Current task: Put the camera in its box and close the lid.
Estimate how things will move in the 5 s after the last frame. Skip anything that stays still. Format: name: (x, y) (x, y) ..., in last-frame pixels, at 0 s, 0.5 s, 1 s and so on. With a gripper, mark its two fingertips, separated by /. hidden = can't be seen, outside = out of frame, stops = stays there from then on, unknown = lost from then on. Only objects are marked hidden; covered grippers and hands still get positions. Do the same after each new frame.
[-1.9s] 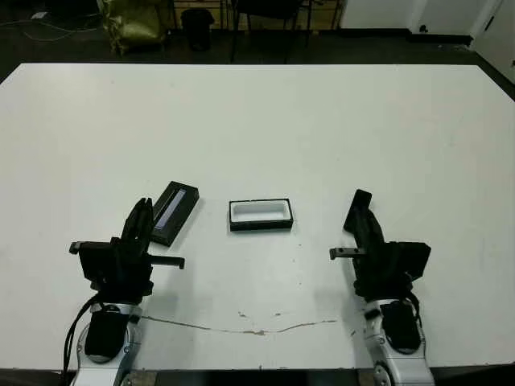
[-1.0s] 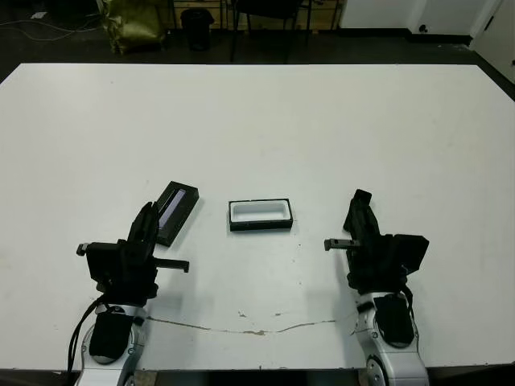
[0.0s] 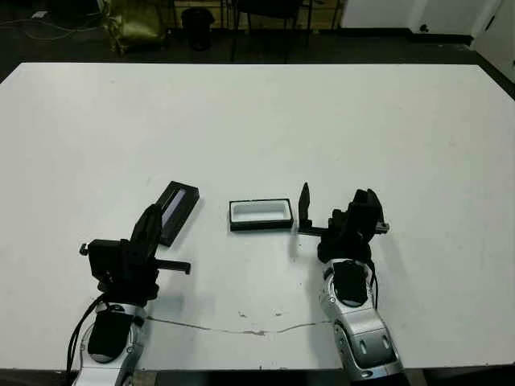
small black camera: (357, 211) (357, 211) (357, 211) (357, 211) (356, 212) (354, 212) (352, 213) (346, 212) (338, 210) (345, 172) (344, 129)
right gripper: (307, 182)/(369, 189) (319, 184)/(380, 196) (331, 187)/(389, 204) (338, 189)/(393, 209) (340, 192)/(388, 210) (340, 198)/(378, 211) (340, 203)/(368, 213) (334, 207)/(359, 211) (325, 210)/(349, 207) (332, 177)/(355, 164) (331, 138)/(350, 116)

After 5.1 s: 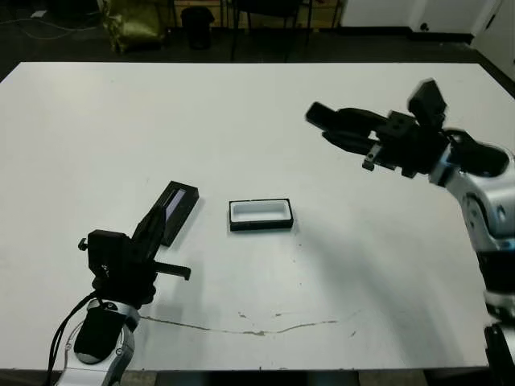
small black camera: (335, 124) (289, 150) (256, 174) (264, 190) (260, 192) (252, 191) (255, 192) (261, 198) (265, 206) (266, 209) (259, 211)
left gripper: (158, 206)/(165, 207) (155, 207)/(163, 208) (156, 208)/(163, 209) (157, 209)/(164, 210) (157, 210)/(164, 211) (158, 214)/(165, 215) stops
right gripper: (323, 133)/(339, 110) (282, 162)/(283, 138) (252, 187)/(249, 162) (259, 201)/(257, 179) (255, 204)/(253, 182) (248, 203)/(245, 180) (251, 204)/(248, 181) (256, 209)/(253, 186) (261, 216)/(258, 193) (262, 219)/(259, 196) (254, 220)/(251, 198)

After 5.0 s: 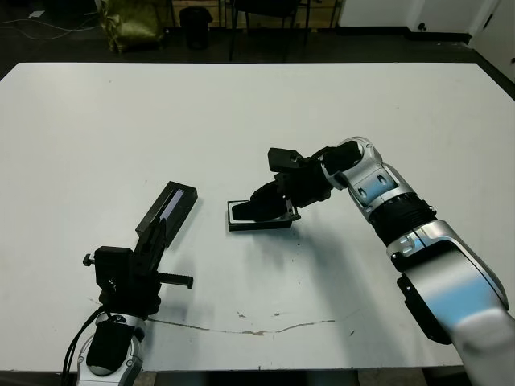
left gripper: (157, 217)/(164, 218) (157, 217)/(164, 218) (156, 218)/(163, 219) (156, 219)/(163, 219) (154, 217)/(161, 217) (142, 210)/(149, 210) (128, 200)/(135, 200) (148, 206)/(169, 215) (138, 207)/(187, 224) (135, 203)/(194, 225) (137, 202)/(193, 224)
right gripper: (254, 220)/(251, 198) (251, 220)/(248, 198) (249, 227)/(240, 194) (254, 225)/(249, 174) (266, 127)/(288, 75) (298, 150)/(318, 118) (335, 203)/(345, 197) (344, 211)/(351, 210) (345, 208)/(353, 207) (347, 206)/(355, 205) (349, 205)/(356, 205)

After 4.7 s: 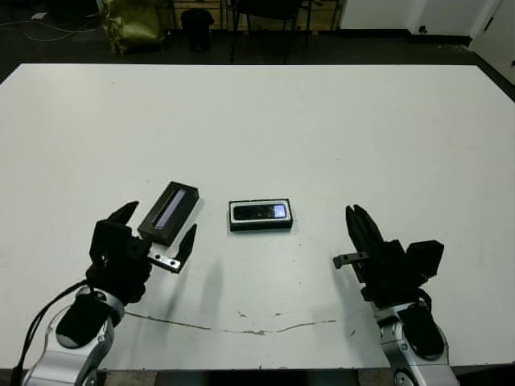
black box lid with silver stripe: (168, 213) (168, 213) (168, 213) (168, 213) (168, 213) (168, 213) (169, 213) (172, 211) (179, 207) (206, 190) (233, 173)
left gripper: (139, 202)/(196, 224) (135, 202)/(191, 224) (130, 203)/(185, 224) (134, 208)/(189, 227) (137, 215)/(189, 229) (140, 218)/(191, 231) (143, 219)/(191, 233) (150, 221)/(184, 230) (156, 216)/(189, 226) (181, 191)/(206, 212) (206, 167)/(224, 199)

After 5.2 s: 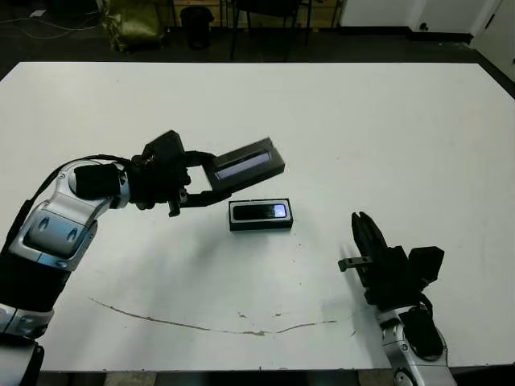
black box lid with silver stripe: (244, 166) (239, 194) (250, 201) (260, 202) (262, 203) (269, 208) (270, 209) (261, 208) stops
left gripper: (216, 158)/(231, 193) (214, 182)/(224, 216) (226, 188)/(233, 222) (237, 187)/(242, 221) (240, 187)/(243, 222) (246, 191)/(247, 225) (248, 191)/(248, 226) (240, 188)/(239, 224) (240, 188)/(238, 223) (238, 189)/(237, 223) (236, 191)/(235, 224)
right gripper: (354, 212)/(361, 211) (355, 212)/(362, 211) (351, 204)/(358, 203) (349, 201)/(356, 200) (349, 202)/(356, 201) (348, 205)/(355, 204) (346, 207)/(353, 207) (344, 207)/(351, 207) stops

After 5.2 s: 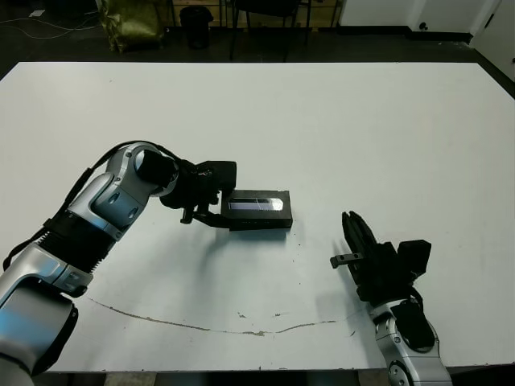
black box lid with silver stripe: (257, 209) (258, 210) (261, 208) (262, 208) (263, 208) (265, 204) (267, 197) (264, 184) (262, 186) (264, 188) (265, 197)
left gripper: (235, 191)/(234, 225) (237, 191)/(236, 225) (240, 190)/(238, 224) (241, 190)/(239, 223) (242, 190)/(240, 222) (243, 188)/(242, 218) (243, 183)/(245, 214) (238, 171)/(241, 204) (239, 170)/(240, 202) (243, 172)/(240, 203) (244, 180)/(240, 211)
right gripper: (344, 211)/(351, 211) (344, 207)/(351, 205) (336, 199)/(343, 197) (334, 200)/(341, 199) (332, 202)/(339, 200) stops

